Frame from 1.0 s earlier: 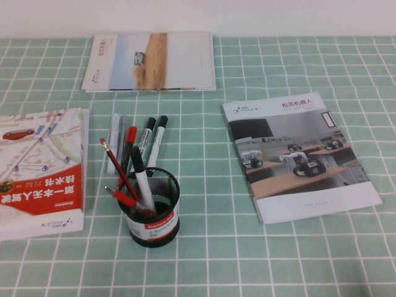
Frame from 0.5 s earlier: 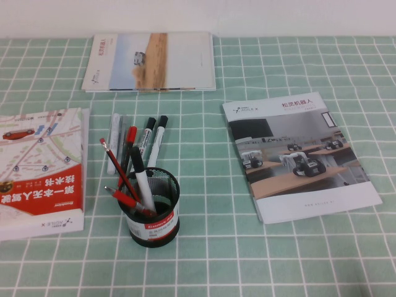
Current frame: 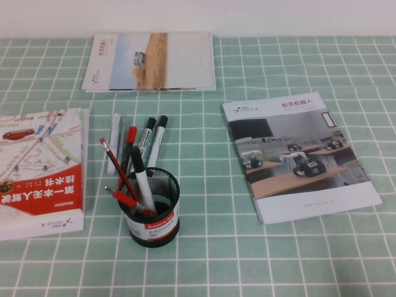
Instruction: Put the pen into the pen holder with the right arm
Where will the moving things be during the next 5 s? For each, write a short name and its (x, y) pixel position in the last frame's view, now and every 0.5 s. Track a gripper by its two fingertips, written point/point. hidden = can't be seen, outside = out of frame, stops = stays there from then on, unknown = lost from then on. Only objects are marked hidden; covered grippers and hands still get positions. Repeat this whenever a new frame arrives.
white marker with black cap: (157, 145) (157, 145) (157, 145) (157, 145) (157, 145) (157, 145) (163, 146) (173, 148) (187, 136) (198, 139) (166, 129)
black robot gripper: outside outside outside (319, 181)/(319, 161) (231, 160)/(232, 146) (176, 142)/(191, 139) (160, 140)/(178, 139) (169, 146)/(183, 145) (182, 138)/(194, 136) (191, 134)/(200, 126) (155, 128)/(167, 117)

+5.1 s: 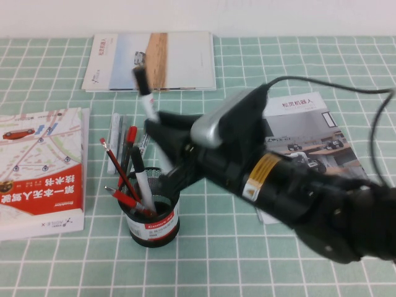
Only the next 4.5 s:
white marker with black cap: (157, 125) (139, 170) (138, 177) (139, 181) stops
white marker with black cap: (143, 182) hidden (152, 179) stops
black robot gripper: (146, 126)/(159, 114) (130, 170)/(142, 157) (135, 180)/(147, 164) (178, 175)/(185, 164) (276, 182)/(282, 172) (326, 228)/(332, 220) outside outside outside outside

